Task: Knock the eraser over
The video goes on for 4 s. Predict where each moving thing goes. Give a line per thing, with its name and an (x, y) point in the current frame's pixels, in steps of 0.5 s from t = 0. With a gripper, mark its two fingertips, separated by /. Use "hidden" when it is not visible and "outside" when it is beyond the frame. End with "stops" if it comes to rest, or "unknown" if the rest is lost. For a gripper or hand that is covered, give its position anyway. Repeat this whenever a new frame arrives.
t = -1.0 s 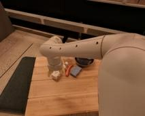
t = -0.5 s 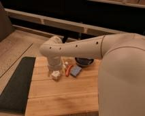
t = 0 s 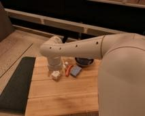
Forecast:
robot's right gripper: (51, 77)/(65, 75) (51, 77)/(65, 75) (51, 77)/(65, 75) (49, 69)/(62, 67) (48, 63)/(61, 61) (49, 63)/(62, 61) (51, 64)/(63, 61) (47, 64)/(58, 61) (45, 64)/(55, 61)

